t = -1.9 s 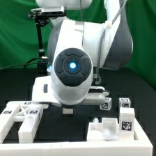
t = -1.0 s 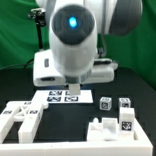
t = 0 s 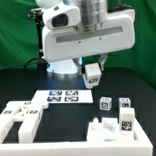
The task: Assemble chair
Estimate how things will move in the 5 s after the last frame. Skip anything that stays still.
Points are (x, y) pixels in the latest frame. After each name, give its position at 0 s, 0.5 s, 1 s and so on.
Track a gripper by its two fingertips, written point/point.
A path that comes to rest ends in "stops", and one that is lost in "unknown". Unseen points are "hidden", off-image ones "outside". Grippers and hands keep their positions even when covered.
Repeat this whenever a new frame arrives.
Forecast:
white chair leg: (92, 76) (89, 87) (85, 90) (90, 95) (95, 101) (96, 111) (96, 118) (92, 120) (91, 120) (91, 120) (92, 120)
white chair seat: (111, 132) (111, 132) (111, 132) (111, 132) (111, 132) (110, 132) (108, 132) stops
white chair leg: (127, 124) (127, 124) (127, 124) (127, 124) (127, 124) (125, 124) (124, 124) stops
gripper: (85, 73)/(96, 70) (82, 82)/(94, 81) (67, 80)/(80, 81) (88, 90)/(101, 89) (87, 93)/(100, 93) (90, 107)/(103, 106) (88, 112)/(100, 112) (85, 114)/(98, 114) (77, 114)/(105, 114) (76, 114)/(105, 113) (80, 112)/(109, 108)

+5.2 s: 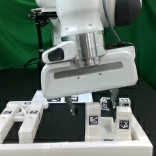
white chair leg: (93, 120) (93, 120) (93, 120) (97, 121) (99, 121) (99, 121) (98, 122) (99, 122) (99, 123) (99, 123) (98, 123)
white chair seat: (108, 132) (109, 132) (111, 131) (113, 131) stops
white chair leg: (124, 123) (126, 123) (127, 122) (130, 122) (130, 122) (130, 122) (130, 122) (130, 123) stops
gripper: (78, 114)/(108, 109) (85, 113)/(98, 111) (88, 112)/(99, 113) (96, 111)/(102, 115) (88, 114)/(112, 116) (84, 116)/(114, 113) (92, 115)/(107, 114) (96, 113)/(106, 116) (102, 113)/(109, 118) (90, 115)/(116, 118) (82, 119)/(112, 118)

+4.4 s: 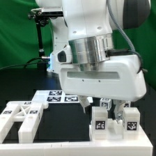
gripper: (91, 115)/(115, 119) (84, 117)/(114, 117) (89, 118)/(107, 119) (95, 116)/(101, 119) (95, 116)/(99, 119) (89, 114)/(118, 117) (79, 120)/(110, 118) (86, 119)/(104, 119) (91, 117)/(102, 120) (98, 116)/(98, 121) (92, 115)/(105, 123)

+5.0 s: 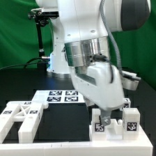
white chair leg: (99, 125) (100, 125) (100, 125) (99, 124) (100, 123) (98, 123) (96, 124) stops
white chair leg: (131, 125) (131, 125) (131, 125) (132, 124) (132, 123) (130, 124) (128, 124) stops
gripper: (92, 115)/(105, 123) (86, 117)/(111, 121) (86, 119)/(115, 119) (95, 118)/(107, 119) (105, 116)/(109, 121) (104, 117)/(103, 123) (99, 102)/(100, 112) (99, 99)/(101, 109) (95, 94)/(112, 99) (92, 96)/(116, 98) (79, 105)/(107, 105)

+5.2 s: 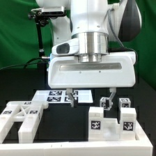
white chair leg: (96, 124) (96, 124) (95, 123) (95, 123) (94, 122) (89, 118) (80, 112) (72, 105) (68, 107) (66, 116) (65, 122)
white chair seat: (112, 132) (112, 132) (111, 132) (111, 132) (109, 131) (104, 126) (95, 114) (86, 102) (82, 98) (80, 101) (78, 103)
white chair leg: (128, 124) (128, 124) (127, 124) (127, 124) (126, 124) (120, 120) (111, 112) (102, 104) (96, 106) (94, 114) (91, 122)
gripper: (78, 108)/(106, 107) (73, 121)/(101, 122) (78, 132)/(105, 133) (89, 132)/(92, 133) (89, 132)/(90, 133) (70, 124)/(71, 124) (58, 99)/(59, 99) (62, 98)/(63, 98) (62, 100)/(63, 100) (60, 103)/(61, 103) (58, 106)/(59, 106)

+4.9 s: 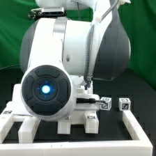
white chair backrest: (20, 120) (20, 120) (20, 120) (20, 120) (20, 120) (20, 120) (20, 120) (20, 120) (20, 120) (21, 120) (21, 116)
gripper: (58, 106)/(59, 106) (54, 107)/(63, 108) (46, 108)/(70, 109) (44, 109)/(69, 109) (34, 103)/(62, 101) (11, 110)/(38, 107) (10, 112)/(36, 111) (12, 117)/(38, 116) (17, 125)/(43, 124) (23, 124)/(37, 124) (24, 124)/(35, 124)

